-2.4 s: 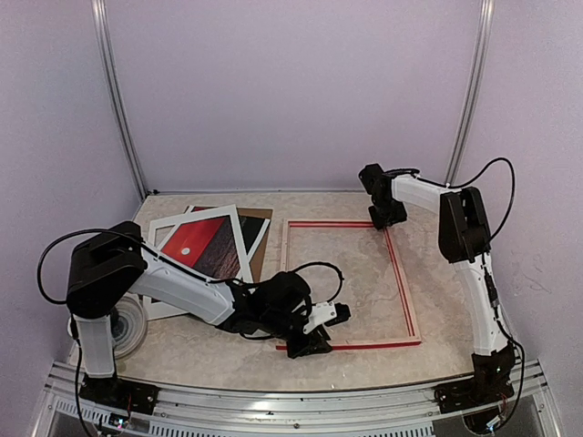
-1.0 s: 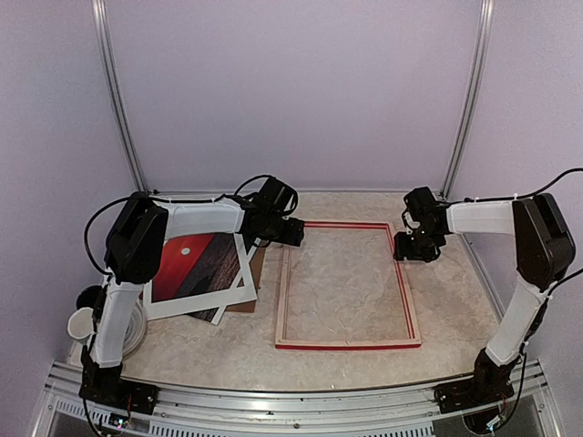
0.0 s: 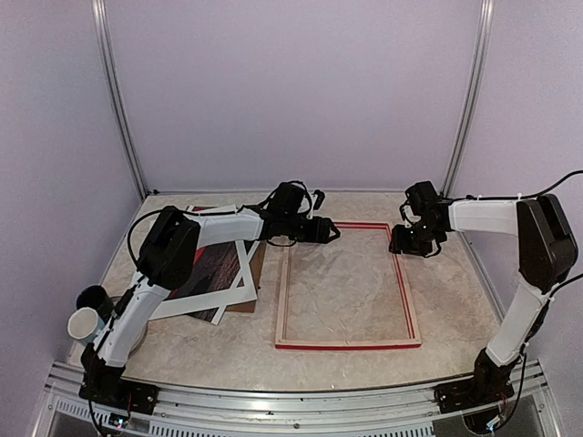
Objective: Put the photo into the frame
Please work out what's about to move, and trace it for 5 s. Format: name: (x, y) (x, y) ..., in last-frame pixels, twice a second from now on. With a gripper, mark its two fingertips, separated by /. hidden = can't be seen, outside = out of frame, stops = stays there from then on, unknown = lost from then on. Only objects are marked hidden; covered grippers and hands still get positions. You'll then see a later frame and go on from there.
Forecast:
robot's left gripper: (322, 235)/(339, 235) (320, 234)/(337, 232) (303, 217)/(325, 215) (244, 230)/(274, 225) (211, 268)/(239, 258) (199, 291)/(223, 278) (206, 294)/(227, 282) (209, 298)/(230, 286) stops
robot's right gripper: (390, 249)/(405, 250) (391, 249)/(406, 251) (380, 243)/(396, 244) (320, 226)/(337, 226) (258, 264)/(274, 268) (244, 283)/(261, 289) (246, 291)/(262, 298) (242, 290)/(258, 298) (243, 291)/(257, 299) (240, 283)/(254, 292) (242, 286)/(251, 292)

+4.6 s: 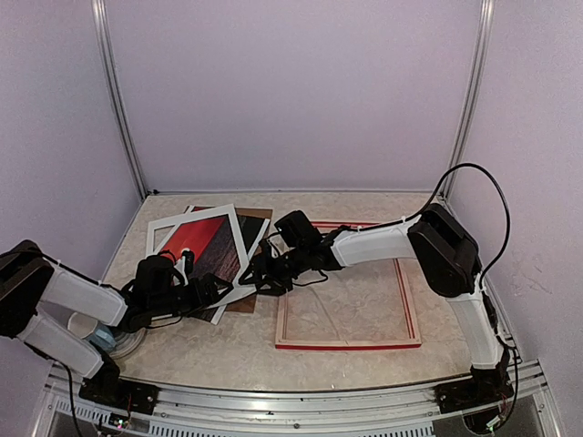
white mat board: (196, 257) (195, 257) (194, 256) (202, 254) (230, 251) (268, 254) (298, 258) (318, 268) (331, 276) (337, 279) (344, 278)
robot's left gripper: (211, 297)/(231, 286) (211, 298)/(231, 286) (210, 297)/(229, 285) (205, 282)/(222, 270) (203, 282)/(221, 271) (204, 283)/(223, 271) (211, 285)/(230, 274) (218, 285)/(239, 275) (226, 285)/(246, 275) (229, 286)/(250, 276) (232, 285)/(254, 275)
robot's right gripper: (240, 283)/(253, 291) (243, 288)/(251, 293) (248, 288)/(248, 288) (255, 282)/(255, 282) (278, 277)/(278, 277) (320, 284)/(320, 284) (351, 291)/(351, 292) (381, 308)/(382, 309) (394, 315)/(395, 316) (404, 317)/(404, 318) (411, 319)/(411, 319)

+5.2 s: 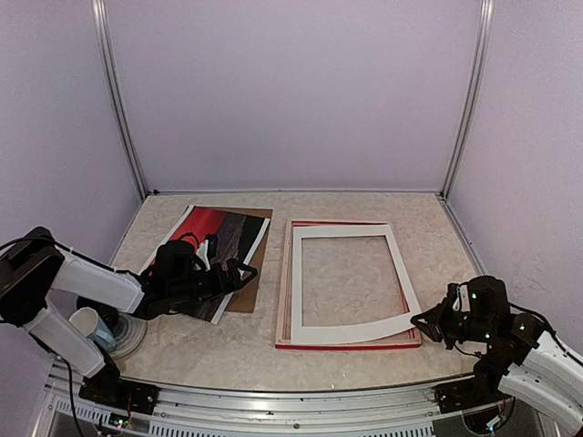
robot's left gripper: (235, 282)/(256, 272) (235, 282)/(256, 272) (236, 284)/(257, 274) (236, 284)/(257, 274) (236, 284)/(257, 274) (237, 286)/(258, 276) (245, 277)/(270, 270) (235, 286)/(261, 280) (228, 286)/(254, 280) stops
robot's right gripper: (413, 320)/(413, 320) (408, 321)/(409, 322) (402, 320)/(403, 320) (398, 318)/(401, 321) (398, 310)/(408, 319) (410, 293)/(427, 301) (395, 252)/(415, 254) (359, 227)/(364, 227) (340, 227)/(345, 227) (338, 228)/(343, 228) (326, 216)/(332, 216)

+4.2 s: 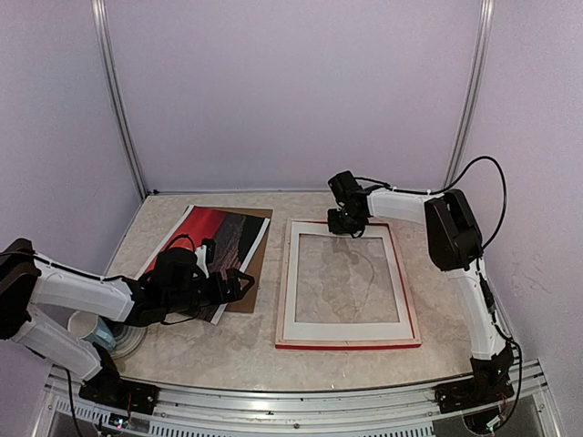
robot's left gripper: (227, 287)/(253, 280) (227, 288)/(253, 281) (227, 288)/(253, 282) (227, 289)/(253, 282) (227, 289)/(253, 282) (226, 287)/(252, 281) (231, 283)/(258, 277) (231, 282)/(258, 275) (230, 280)/(257, 273) (209, 265)/(234, 254) (189, 269)/(213, 255)
robot's right gripper: (338, 228)/(343, 228) (336, 228)/(341, 228) (323, 212)/(328, 212) (324, 227)/(329, 227) (326, 212)/(335, 211) (335, 269)/(346, 265) (354, 323)/(361, 319) (347, 337)/(352, 333) (346, 332)/(351, 328) (298, 283)/(317, 272) (259, 271)/(280, 267)

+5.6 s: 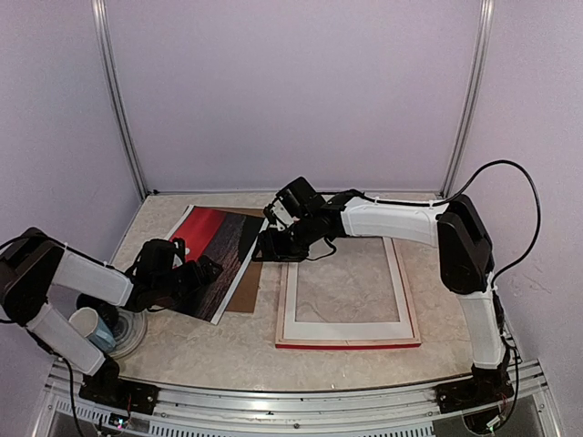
robot's left gripper: (199, 284)/(222, 269) (209, 286)/(234, 274) (200, 314)/(222, 293) (198, 329)/(215, 300) (202, 324)/(211, 296) (202, 319)/(207, 297) (205, 316)/(207, 304) (206, 312)/(206, 312) (208, 300)/(208, 300) (208, 290)/(208, 290) (211, 291)/(211, 291)
robot's right gripper: (255, 258)/(275, 259) (255, 258)/(274, 261) (259, 264)/(278, 268) (261, 257)/(280, 261) (263, 252)/(282, 257) (264, 254)/(284, 259) (268, 253)/(287, 257) (268, 251)/(288, 256) (270, 260)/(289, 264) (252, 268)/(268, 276) (238, 267)/(252, 279)

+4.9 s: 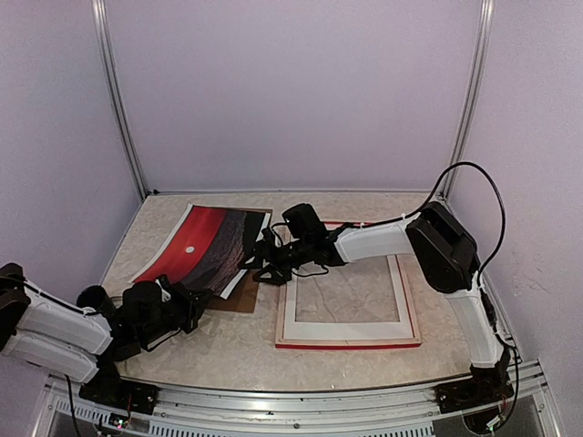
red sunset photo: (207, 252) (207, 253) (207, 254) (208, 255) (209, 258) (212, 259) (217, 256) (246, 243) (288, 239) (336, 239) (365, 235)
robot's left gripper: (211, 291)/(211, 291) (213, 290)/(213, 290) (215, 291)/(215, 291) (217, 293)/(217, 293) (221, 296)/(221, 296) (218, 307)/(220, 289) (202, 301)/(207, 273) (193, 301)/(201, 275) (193, 299)/(203, 273) (196, 301)/(207, 276) (200, 302)/(212, 276)
robot's right gripper: (239, 267)/(253, 279) (234, 269)/(246, 281) (232, 261)/(241, 274) (233, 261)/(240, 273) (234, 257)/(238, 265) (243, 265)/(244, 267) (245, 255)/(245, 256) (269, 226)/(270, 227) (309, 211)/(310, 212) (356, 201)/(357, 202) (390, 194)/(391, 195)

